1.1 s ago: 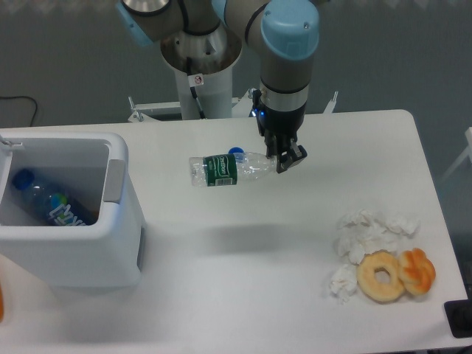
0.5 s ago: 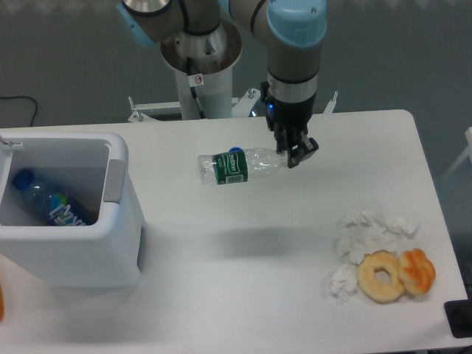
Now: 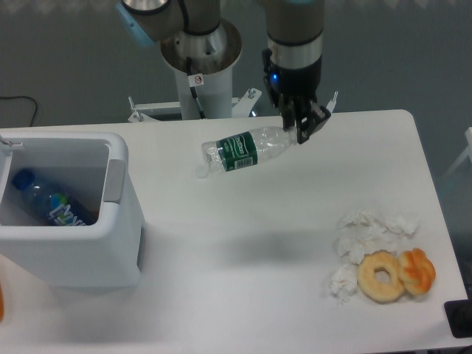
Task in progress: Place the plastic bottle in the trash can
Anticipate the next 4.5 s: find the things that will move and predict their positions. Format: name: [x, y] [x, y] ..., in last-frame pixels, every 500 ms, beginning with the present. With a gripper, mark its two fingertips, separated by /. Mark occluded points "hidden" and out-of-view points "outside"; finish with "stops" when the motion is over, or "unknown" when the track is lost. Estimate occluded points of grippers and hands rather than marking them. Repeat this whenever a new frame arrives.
clear plastic bottle with green label: [249, 148] [234, 135] [205, 133] [163, 139] [120, 143] [92, 148] [64, 153] [47, 162] [44, 172] hidden
gripper: [301, 143]/[289, 132] [298, 113]/[283, 105] [267, 114]/[251, 108] [231, 124]/[217, 117] [183, 135]/[172, 126] [159, 141]/[149, 130] [133, 145]/[125, 133] [116, 162]/[108, 149] [107, 162]/[99, 148] [107, 165]/[89, 133]

